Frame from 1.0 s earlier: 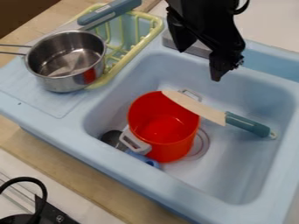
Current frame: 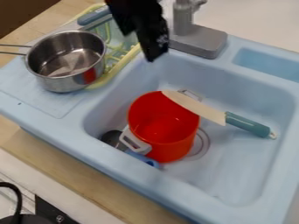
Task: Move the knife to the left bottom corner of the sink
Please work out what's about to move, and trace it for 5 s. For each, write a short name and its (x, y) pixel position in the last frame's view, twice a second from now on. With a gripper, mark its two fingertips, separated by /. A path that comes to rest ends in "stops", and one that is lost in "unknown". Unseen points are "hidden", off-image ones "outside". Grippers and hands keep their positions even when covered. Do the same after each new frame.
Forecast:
large gray knife with blue handle: (80, 24) (80, 24) (80, 24) (80, 24) (80, 24) (81, 24) (81, 23) (71, 7) (76, 7) (94, 24) (135, 52)
black robot gripper: (126, 33)/(151, 59) (106, 10)/(130, 32) (90, 4)/(114, 24) (86, 7)/(108, 26) (81, 9)/(102, 28) (90, 15)/(108, 32) (93, 15)/(107, 30) (89, 1)/(99, 15) (98, 1)/(109, 15) (116, 19)/(126, 34) (159, 50)/(168, 66)

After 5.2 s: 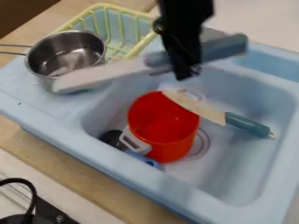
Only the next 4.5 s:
large gray knife with blue handle: (151, 64) (195, 84) (209, 99) (214, 105) (210, 110) (207, 115) (207, 115) (207, 114) (200, 121) (197, 134)
red pot with gray handles: (163, 126) (163, 126) (161, 126) (158, 126) (155, 122) (154, 118) (155, 118) (157, 120) (167, 118) (160, 115)
small cream knife with teal handle: (219, 116) (219, 115) (219, 112) (215, 114) (212, 117) (213, 117) (213, 117) (213, 117) (209, 114) (201, 111)
black robot gripper: (177, 62)/(185, 79) (217, 84)/(225, 100) (229, 100)/(236, 117) (232, 108)/(237, 125) (228, 108)/(232, 136) (230, 101)/(234, 140) (226, 84)/(234, 120) (199, 65)/(214, 101) (181, 56)/(198, 89) (168, 52)/(187, 84)

